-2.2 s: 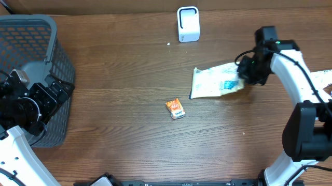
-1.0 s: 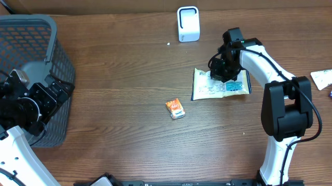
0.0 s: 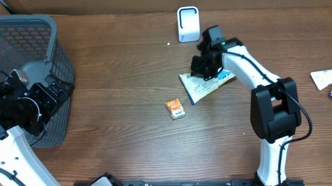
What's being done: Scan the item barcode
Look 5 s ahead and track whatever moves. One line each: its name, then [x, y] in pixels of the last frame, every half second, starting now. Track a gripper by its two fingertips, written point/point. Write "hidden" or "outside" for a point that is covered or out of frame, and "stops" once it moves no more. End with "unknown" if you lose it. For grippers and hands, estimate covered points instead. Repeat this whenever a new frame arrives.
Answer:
pale yellow snack bag with blue edges: [209, 83] [208, 81] [210, 76] [210, 77] [211, 77] [211, 79] [211, 80] [213, 79] [212, 81] stops
robot's right gripper: [192, 74]/[193, 74] [199, 83]/[199, 83] [227, 56]/[227, 56] [233, 77]/[233, 77] [231, 70]/[231, 70] [197, 71]/[197, 71] [200, 80]/[200, 80] [226, 57]/[226, 57] [227, 80]/[227, 80] [221, 70]/[221, 70] [200, 78]/[200, 78]

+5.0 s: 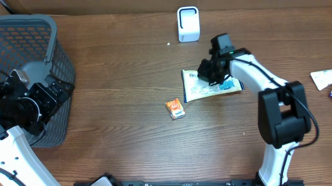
pale yellow snack bag with blue edges: [212, 83] [213, 84] [213, 84] [213, 84] [212, 84] [242, 70] [249, 65] [210, 74] [202, 75] [248, 74] [185, 73]
robot's right gripper: [200, 78]/[200, 78] [203, 77]/[203, 77] [232, 60]/[254, 66] [221, 74]/[241, 77] [228, 81]/[228, 81] [250, 58]/[250, 58] [259, 55]/[259, 55] [211, 61]/[211, 61] [220, 65]/[220, 65] [251, 56]/[251, 56] [206, 70]/[206, 70]

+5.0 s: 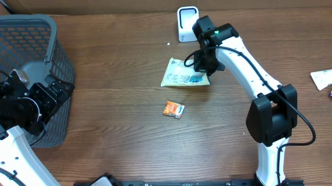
pale yellow snack bag with blue edges: [185, 73] [200, 79] [215, 86] [232, 88] [254, 71] [266, 69] [281, 68] [270, 69] [237, 66] [208, 68] [200, 71]
robot's right gripper: [206, 70]/[206, 70] [258, 57]/[258, 57] [252, 72]/[252, 72] [253, 70]/[253, 70] [264, 56]/[264, 56] [275, 55]/[275, 55] [304, 51]/[304, 51] [268, 56]/[268, 56] [217, 57]/[217, 57] [184, 62]/[187, 63] [173, 60]/[196, 65]

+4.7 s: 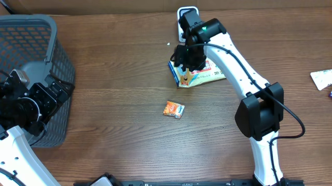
pale yellow snack bag with blue edges: [200, 71] [200, 71] [200, 71] [200, 72] [197, 57] [194, 41] [191, 26] [209, 23] [227, 19] [270, 38] [329, 70]
robot's right gripper: [173, 66]/[190, 69] [191, 49]/[212, 60] [195, 52]/[209, 70] [197, 58]/[208, 77] [203, 70]/[206, 76] [203, 54]/[203, 54] [197, 19]/[198, 19] [192, 9]/[192, 9] [213, 12]/[213, 12] outside outside

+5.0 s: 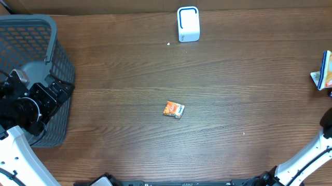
pale yellow snack bag with blue edges: [329, 70] [325, 61] [317, 45] stops
small orange tissue pack: [174, 110] [174, 110] [174, 110] [174, 110] [174, 110] [175, 110] [177, 108] [181, 104] stops
robot's right gripper: outside outside outside [268, 50]/[278, 61] [197, 84]/[199, 83] [173, 108]/[173, 108] [178, 109]/[178, 109] [196, 86]/[199, 85] [184, 97]/[194, 95] [184, 101]/[189, 100] [186, 100]/[186, 100]

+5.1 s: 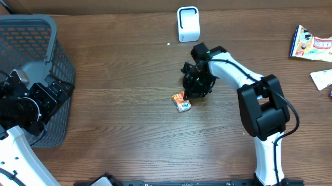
small orange tissue pack: [182, 101] [186, 70] [188, 50] [188, 45] [197, 51] hidden hidden hidden hidden hidden hidden
robot's right gripper: [186, 99]/[186, 99] [195, 66]/[195, 66] [192, 47]/[192, 47] [192, 45]/[192, 45] [198, 50]/[198, 50] [213, 29]/[213, 29] [199, 12]/[199, 12] [190, 12]/[190, 12] [214, 3]/[214, 3] [320, 39]/[320, 39] [321, 54]/outside

